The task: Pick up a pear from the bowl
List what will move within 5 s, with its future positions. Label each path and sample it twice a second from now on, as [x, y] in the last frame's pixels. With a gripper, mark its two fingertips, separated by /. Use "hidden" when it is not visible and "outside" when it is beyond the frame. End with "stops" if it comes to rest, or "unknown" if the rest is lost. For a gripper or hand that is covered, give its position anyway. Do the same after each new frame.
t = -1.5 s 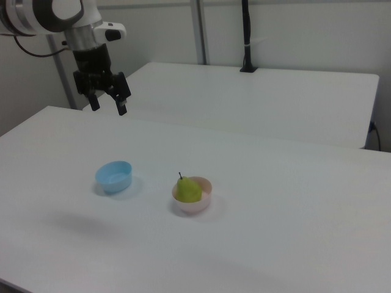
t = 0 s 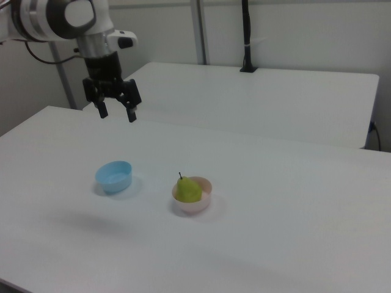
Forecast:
green pear: [189, 191] [189, 191] [189, 191] [189, 191] [191, 192] [192, 192] [199, 190] [210, 184] [222, 179] [238, 191] [250, 205]
gripper: [133, 121]/[107, 118] [165, 131]/[137, 128] [182, 147]/[154, 143] [193, 171]/[169, 166] [200, 188]/[178, 184] [203, 194]/[184, 191] [201, 192]/[184, 190] [198, 171]/[181, 169] [222, 170]/[203, 169] [253, 193]/[234, 191] [261, 205]/[238, 202]

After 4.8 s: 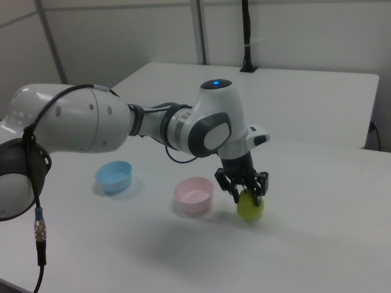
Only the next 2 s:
gripper: [259, 204]/[240, 202] [264, 188]/[235, 185] [211, 145]/[185, 142] [164, 121]/[142, 117] [139, 119]/[117, 114]

